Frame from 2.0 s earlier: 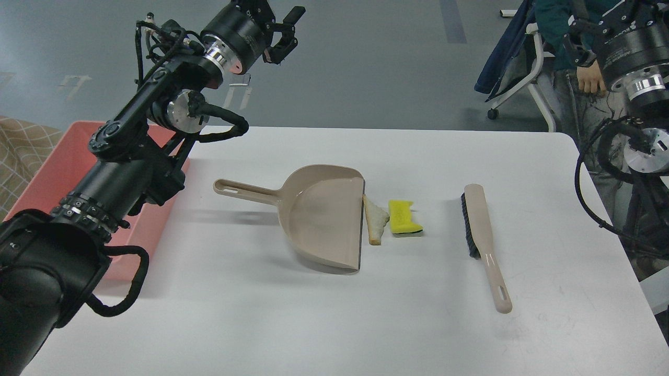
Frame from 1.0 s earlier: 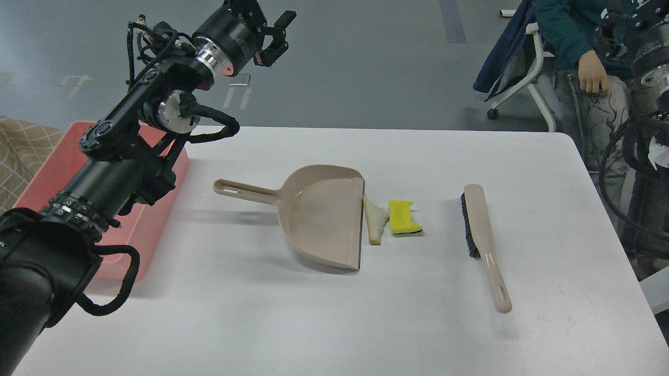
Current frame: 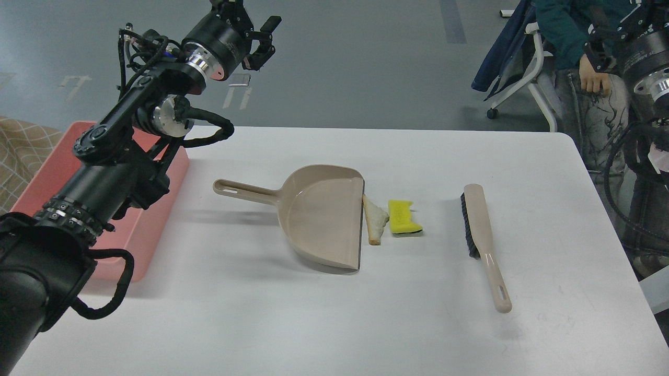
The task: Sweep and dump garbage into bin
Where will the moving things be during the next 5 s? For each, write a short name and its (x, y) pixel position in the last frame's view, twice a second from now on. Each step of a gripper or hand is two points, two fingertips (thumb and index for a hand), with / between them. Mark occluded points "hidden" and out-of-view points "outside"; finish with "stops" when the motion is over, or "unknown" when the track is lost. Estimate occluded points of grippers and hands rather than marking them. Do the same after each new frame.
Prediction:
robot's left gripper: outside/(274, 15) outside/(285, 23) outside/(271, 44) (250, 81)/(239, 109) (256, 173)/(231, 183) (254, 192)/(230, 206) (252, 198)/(230, 218) (251, 182)/(231, 203) (251, 181)/(241, 192) (246, 189)/(246, 189) (244, 185)/(244, 185)
robot's right gripper: outside/(591, 9) outside/(574, 11) outside/(581, 13) outside/(584, 21) outside/(579, 24) outside/(576, 32) outside/(576, 36) outside/(574, 38) outside/(575, 38) outside/(576, 37) (594, 32)/(578, 80)

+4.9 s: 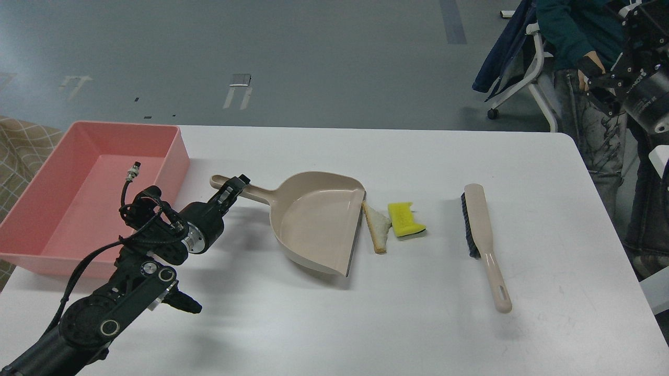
beige dustpan: (307, 217) (306, 215) (310, 212) (314, 210) (316, 209) (318, 209) (319, 208) (318, 207) (319, 207) (317, 206) (307, 203)
beige hand brush: (484, 239) (484, 239) (484, 239) (484, 239) (484, 239) (484, 239) (484, 239) (484, 241) (486, 237) (485, 224) (466, 234)
robot's left gripper: (243, 185)/(243, 185) (245, 181)/(245, 181) (248, 175)/(248, 175) (252, 171)/(252, 171) (254, 171)/(254, 171) (255, 170)/(255, 170) (256, 170)/(256, 170) (255, 169)/(255, 169) (256, 167)/(256, 167) (256, 167)/(256, 167) (247, 156)/(247, 156)
robot's right gripper: (610, 5)/(582, 57) (569, 165)/(586, 196) (534, 240)/(561, 260) (504, 253)/(527, 267) (487, 259)/(509, 271) (483, 263)/(503, 273) (480, 267)/(497, 276) (486, 277)/(490, 279) (489, 282)/(489, 282) (493, 264)/(493, 264) (473, 273)/(473, 273)

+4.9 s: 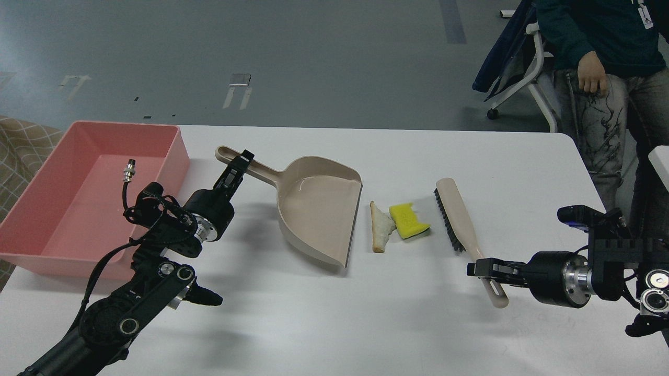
beige dustpan: (308, 204) (300, 197) (305, 201) (309, 208) (307, 215) stops
beige hand brush: (466, 234) (466, 236) (466, 237) (465, 239) (459, 240) (431, 242) (387, 238) (349, 226) (346, 202) (402, 216) (419, 234)
yellow and green sponge: (408, 220) (408, 220) (408, 220) (408, 220) (408, 220) (395, 224) (372, 231) (341, 233) (327, 232) stops
triangular bread slice: (382, 227) (382, 227) (382, 227) (382, 227) (382, 227) (369, 227) stops
robot's left gripper: (248, 158)/(248, 158) (237, 156)/(237, 156) (241, 166)/(241, 166) (243, 170)/(243, 170) (241, 179)/(241, 179) stops
robot's right gripper: (473, 273)/(473, 273) (472, 275)/(472, 275) (472, 276)/(472, 276) (471, 277)/(471, 277) (470, 279)/(470, 279) (442, 281)/(442, 281) (395, 278)/(395, 278) (354, 270)/(354, 270) (339, 248)/(339, 248) (433, 243)/(433, 243) (429, 276)/(429, 276)

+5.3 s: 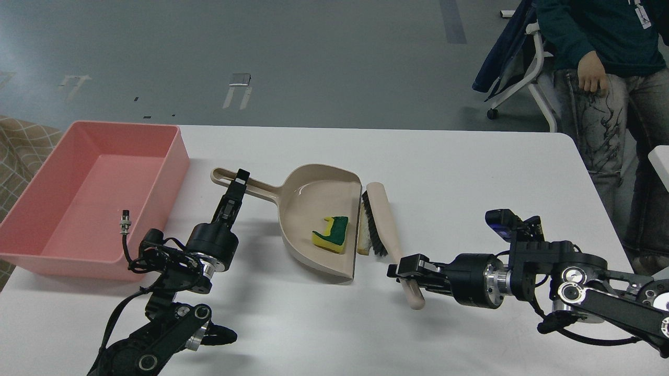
beige dustpan: (309, 215) (310, 216) (312, 217) (317, 220) (317, 220) (316, 219) (316, 219) (317, 221) (317, 221) (318, 217) (304, 185)
beige hand brush: (389, 237) (352, 229) (331, 215) (370, 200) (414, 219) (410, 244) (369, 240) (337, 223) (366, 194) (449, 156) (490, 190)
yellow and green sponge: (331, 234) (317, 231) (304, 229) (320, 229) (321, 230) (319, 229) (318, 228) (311, 223) (309, 219) (314, 218) (303, 189)
triangular bread slice: (366, 229) (367, 228) (371, 229) (374, 232) (375, 232) (373, 232) (358, 230) (349, 227) (350, 223) (350, 221) (339, 186)
robot's left gripper: (244, 176)/(244, 176) (244, 176)/(244, 176) (245, 176)/(245, 176) (252, 180)/(252, 180) (254, 181)/(254, 181) (252, 181)/(252, 181) (255, 182)/(255, 182) (255, 183)/(255, 183) (253, 185)/(253, 185) (248, 186)/(248, 186) (235, 164)/(235, 164)
robot's right gripper: (397, 276)/(397, 276) (351, 271)/(351, 271) (326, 255)/(326, 255) (370, 237)/(370, 237) (416, 254)/(416, 254) (416, 283)/(416, 283) (359, 284)/(359, 284) (316, 269)/(316, 269) (334, 224)/(334, 224) (440, 189)/(440, 189) (477, 237)/(477, 237)

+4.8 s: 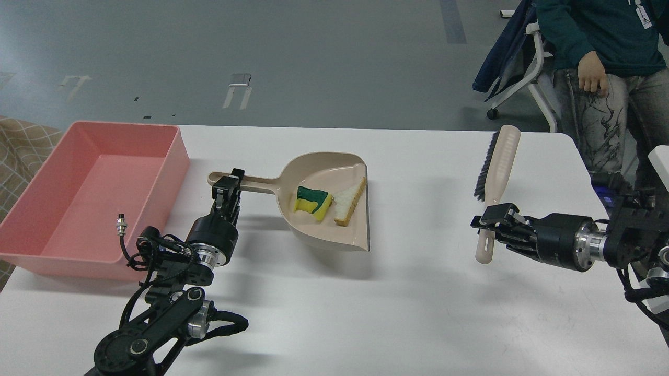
beige dustpan: (314, 198) (283, 153) (235, 123) (166, 114) (98, 124) (37, 136) (11, 144) (0, 144) (2, 139) (34, 73) (218, 120)
beige hand brush: (494, 185) (481, 203) (471, 210) (459, 210) (453, 209) (450, 212) (448, 213) (447, 214) (447, 215) (453, 215) (469, 213)
yellow and green sponge: (313, 203) (280, 157) (232, 128) (163, 119) (96, 131) (32, 145) (7, 156) (14, 164) (125, 215) stops
triangular bread slice: (348, 201) (318, 154) (272, 124) (206, 115) (143, 125) (79, 136) (54, 152) (57, 163) (129, 206) stops
robot's left gripper: (240, 175)/(240, 175) (216, 131)/(216, 131) (145, 93)/(145, 93) (65, 87)/(65, 87) outside outside outside outside outside outside (135, 66)/(135, 66)
robot's right gripper: (476, 226)/(476, 226) (469, 247)/(469, 247) (452, 248)/(452, 248) (442, 250)/(442, 250) (436, 248)/(436, 248) (432, 252)/(432, 252) (431, 253)/(431, 253) (430, 254)/(430, 254) (430, 255)/(430, 255) (435, 255)/(435, 255) (451, 254)/(451, 254)

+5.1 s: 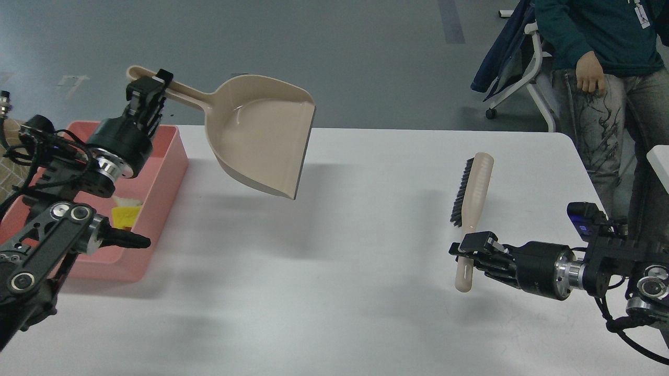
beige dustpan: (249, 128) (289, 152) (305, 171) (299, 196) (315, 208) (318, 213) (319, 215) stops
beige hand brush: (471, 213) (471, 213) (468, 214) (466, 215) (466, 216) (464, 217) (465, 219) (462, 222) (461, 222) (465, 233) (484, 245)
human hand on the left: (603, 90)/(595, 92) (604, 91)/(596, 93) (580, 48)/(577, 58) (581, 11)/(584, 18) outside (592, 14)/(585, 21) (607, 31)/(597, 40) (615, 58)/(606, 64) (597, 80)/(588, 85) (597, 90)/(589, 95) (598, 90)/(590, 95)
human hand on the right: outside outside outside outside outside (652, 8)/(661, 20) (649, 31)/(653, 42) (655, 60)/(658, 69) (655, 60)/(658, 68) (654, 61)/(657, 69) outside
robot's left gripper: (162, 77)/(162, 77) (215, 108)/(215, 108) (233, 127)/(233, 127) (234, 153)/(234, 153) (250, 169)/(250, 169) (253, 174)/(253, 174) (254, 178)/(254, 178) (253, 171)/(247, 191) (252, 174)/(243, 200) (251, 196)/(241, 222) (243, 200)/(233, 225)
robot's right gripper: (453, 254)/(453, 254) (454, 253)/(454, 253) (451, 255)/(451, 255) (450, 256)/(450, 256) (450, 257)/(450, 257) (449, 258)/(449, 258) (449, 260)/(449, 260) (447, 262)/(447, 262) (447, 262)/(447, 262) (445, 275)/(445, 275) (471, 289)/(471, 289)

